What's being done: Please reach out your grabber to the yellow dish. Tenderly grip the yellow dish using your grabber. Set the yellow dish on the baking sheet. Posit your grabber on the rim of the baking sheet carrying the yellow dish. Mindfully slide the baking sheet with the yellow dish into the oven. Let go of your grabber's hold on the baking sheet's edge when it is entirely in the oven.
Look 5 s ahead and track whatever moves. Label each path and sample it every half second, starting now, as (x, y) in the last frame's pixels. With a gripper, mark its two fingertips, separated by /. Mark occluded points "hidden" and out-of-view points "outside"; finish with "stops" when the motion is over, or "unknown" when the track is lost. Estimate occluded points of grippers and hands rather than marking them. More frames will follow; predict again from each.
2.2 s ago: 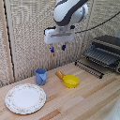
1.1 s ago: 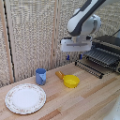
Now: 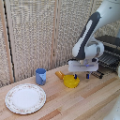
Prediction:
yellow bowl: (71, 81) (71, 81) (72, 81) (71, 74) (70, 60) (70, 49) (74, 44) (81, 43) (89, 44) (96, 45) (99, 48)
gripper: (89, 76)/(78, 77) (86, 81)/(76, 82) (83, 82)/(79, 83) (80, 75)/(80, 75) (78, 60)/(78, 60) (78, 51)/(77, 51) (81, 46)/(81, 46) (87, 45)/(87, 45) (96, 46)/(96, 45) (104, 47)/(104, 47) (107, 50)/(107, 50)

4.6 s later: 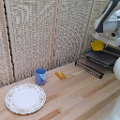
yellow bowl: (98, 46) (99, 49) (100, 52) stops
gripper: (105, 48)/(105, 48) (107, 51)/(107, 51) (108, 54)/(107, 54) (108, 54)/(107, 54) (109, 48)/(101, 45) (113, 40)/(103, 38) (114, 38)/(103, 38) (112, 38)/(101, 39) (112, 36)/(100, 38) (113, 33)/(101, 37) (112, 33)/(100, 38)

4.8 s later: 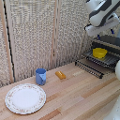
yellow bowl: (100, 53) (100, 53) (100, 53) (100, 53) (100, 53) (100, 53) (100, 53) (100, 53) (101, 53) (101, 52) (102, 51)
ridged metal baking sheet: (102, 56) (102, 56) (102, 56) (102, 56) (102, 56) (102, 56) (102, 56) (103, 56) (103, 56) (104, 55) (105, 55)
gripper: (113, 32)/(101, 37) (110, 34)/(99, 39) (110, 32)/(100, 39) (108, 32)/(100, 41) (101, 34)/(95, 43) (92, 42)/(87, 51) (91, 50)/(87, 58) (96, 54)/(92, 61) (96, 58)/(93, 63) (96, 58)/(95, 60) (98, 54)/(97, 57)

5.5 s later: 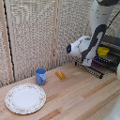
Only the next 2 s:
yellow bowl: (103, 51) (105, 50) (108, 49) (109, 49) (109, 49)
ridged metal baking sheet: (105, 54) (108, 53) (111, 52) (112, 52) (112, 52)
gripper: (98, 54)/(97, 57) (100, 54)/(100, 56) (105, 53)/(104, 55) (106, 53)/(105, 55) (105, 52)/(104, 56)

